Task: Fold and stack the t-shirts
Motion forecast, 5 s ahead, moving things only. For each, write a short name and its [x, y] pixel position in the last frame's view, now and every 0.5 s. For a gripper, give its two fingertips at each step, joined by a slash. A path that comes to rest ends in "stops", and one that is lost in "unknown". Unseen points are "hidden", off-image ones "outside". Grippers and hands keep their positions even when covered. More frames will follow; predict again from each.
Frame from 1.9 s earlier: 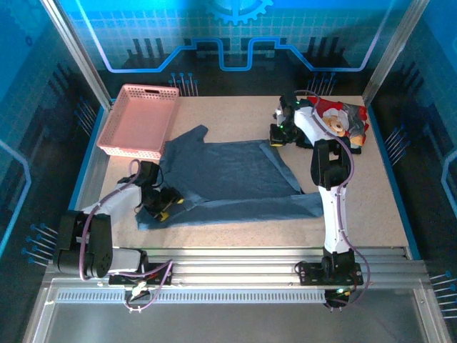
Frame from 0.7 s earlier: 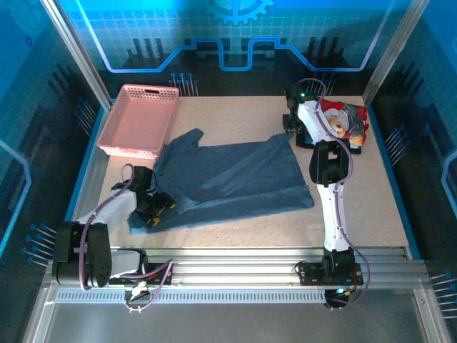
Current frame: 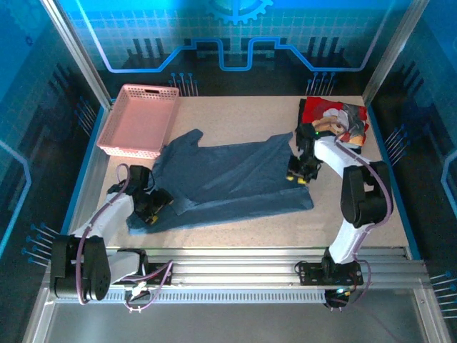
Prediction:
dark blue t-shirt: [218, 182] [227, 183] [230, 184] [230, 184] [230, 184] [230, 184] [230, 184] [230, 184] [230, 184] [236, 192] [239, 194]
robot's left gripper: [157, 216]/[169, 203] [153, 213]/[166, 199] [166, 211]/[179, 197] [183, 218]/[191, 208] [191, 215]/[195, 210] [196, 205]/[196, 205] [207, 180]/[212, 176] [191, 169]/[208, 158] [173, 210]/[179, 206] [178, 217]/[184, 212] [176, 153]/[191, 142]
robot's right gripper: [291, 178]/[298, 180] [307, 197]/[315, 200] [300, 181]/[318, 188] [280, 169]/[303, 173] [279, 166]/[302, 169] [280, 167]/[303, 169] [278, 169]/[301, 171] [275, 172]/[297, 175] [278, 196]/[293, 199] [289, 211]/[303, 213] [288, 192]/[307, 195]

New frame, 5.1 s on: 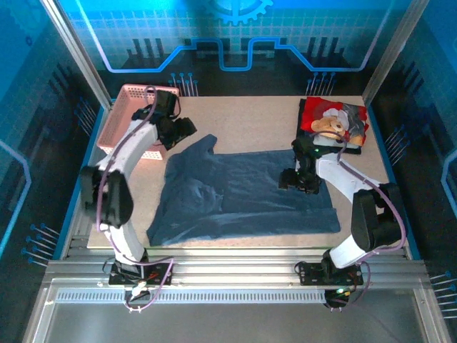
robot's left gripper: [177, 143]/[192, 133] [189, 142]/[203, 137] [196, 143]/[206, 140] [196, 147]/[196, 147] [182, 142]/[183, 141] [180, 145]/[180, 145] [180, 146]/[180, 146] [179, 146]/[179, 146] [176, 151]/[176, 151] [175, 159]/[175, 159] [183, 158]/[184, 158]
robot's right gripper: [284, 187]/[304, 191] [274, 174]/[295, 177] [285, 158]/[307, 163] [289, 147]/[308, 152] [290, 139]/[307, 141] [288, 143]/[300, 143] [297, 145]/[299, 145] [299, 141]/[300, 141] [302, 145]/[303, 145] [304, 149]/[304, 149] [303, 139]/[304, 139]

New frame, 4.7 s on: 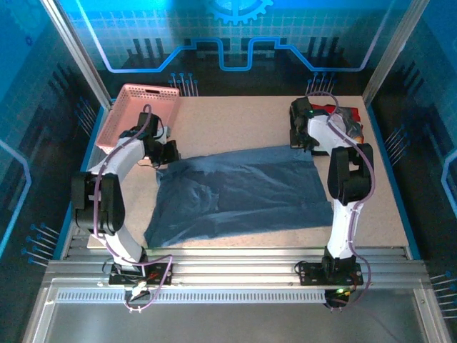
dark blue t-shirt: [238, 194] [244, 190] [250, 186] [251, 186] [245, 189] [239, 192] [238, 193] [238, 193] [237, 192] [237, 191] [236, 186]
robot's left gripper: [176, 158]/[177, 158] [188, 155]/[188, 155] [185, 156]/[185, 156] [184, 157]/[184, 157] [176, 157]/[176, 157] [175, 152]/[176, 152] [177, 149]/[177, 149] [177, 152]/[177, 152] [177, 152]/[178, 152] [176, 149]/[176, 149] [172, 137]/[173, 137]
robot's right gripper: [303, 146]/[303, 146] [306, 135]/[306, 135] [299, 143]/[314, 144] [286, 172]/[302, 174] [266, 202]/[278, 204] [257, 195]/[271, 199] [281, 139]/[295, 141] [287, 139]/[299, 140] [290, 140]/[299, 141] [296, 140]/[296, 140] [297, 136]/[298, 136]

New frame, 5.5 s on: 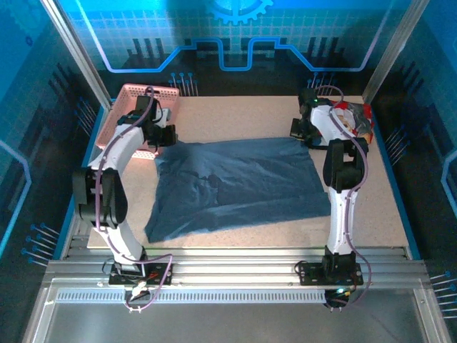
dark blue t-shirt: [237, 186] [237, 191] [237, 195] [237, 198] stops
robot's left gripper: [173, 140]/[173, 140] [173, 157]/[174, 157] [174, 179]/[174, 179] [173, 191]/[174, 191] [159, 193]/[173, 188] [170, 170]/[184, 164] [180, 174]/[190, 170] [181, 184]/[189, 182] [187, 192]/[187, 192] [195, 220]/[204, 220] [178, 195]/[195, 188]
robot's right gripper: [300, 138]/[300, 138] [303, 146]/[304, 146] [306, 160]/[307, 160] [308, 173]/[309, 174] [307, 177]/[318, 180] [286, 157]/[301, 161] [283, 176]/[296, 180] stops

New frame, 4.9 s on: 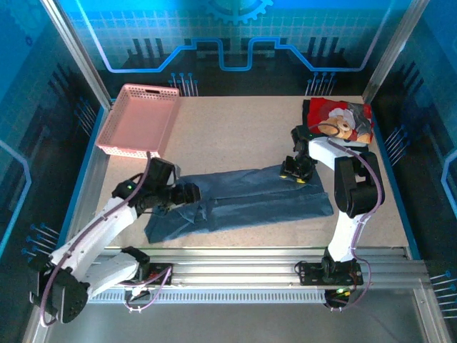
robot's left gripper: [180, 202]/[198, 197] [186, 195]/[198, 192] [192, 202]/[202, 201] [195, 202]/[195, 201] [173, 220]/[173, 220] [147, 237]/[158, 228] [169, 206]/[182, 198] [176, 207]/[186, 202] [175, 206]/[184, 201] [177, 186]/[190, 179] [169, 165]/[187, 157]
robot's right gripper: [284, 177]/[297, 180] [284, 178]/[297, 182] [284, 178]/[297, 182] [284, 178]/[297, 182] [284, 179]/[297, 182] [284, 179]/[297, 182] [288, 173]/[303, 177] [297, 184]/[310, 187] [303, 189]/[314, 192] [307, 188]/[321, 195] [304, 160]/[319, 162]

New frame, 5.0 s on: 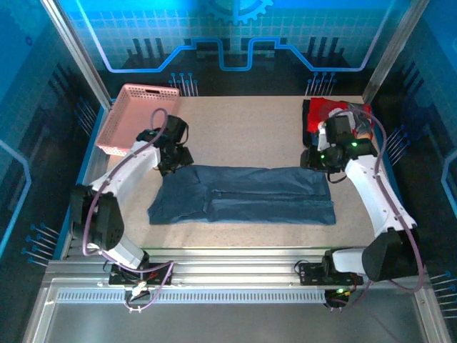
dark blue t-shirt: [243, 195] [248, 190] [247, 183] [233, 176] [231, 173] [230, 173] [230, 173] [230, 173] [230, 173] [229, 171] [228, 154]
robot's left gripper: [170, 169]/[186, 162] [192, 178]/[192, 178] [219, 137]/[219, 137] [230, 126]/[231, 125] [224, 108]/[232, 98] [196, 91]/[209, 79] [189, 233]/[201, 223] [195, 234]/[204, 225] [203, 233]/[206, 230] [208, 228]/[208, 228] [207, 194]/[207, 194]
robot's right gripper: [304, 163]/[317, 165] [300, 204]/[301, 204] [266, 215]/[267, 214] [217, 204]/[217, 204] [212, 187]/[224, 188] [249, 167]/[266, 171] [256, 229]/[272, 232] [254, 230]/[268, 235] [260, 233]/[266, 235] [255, 230]/[255, 230] [252, 199]/[252, 199]

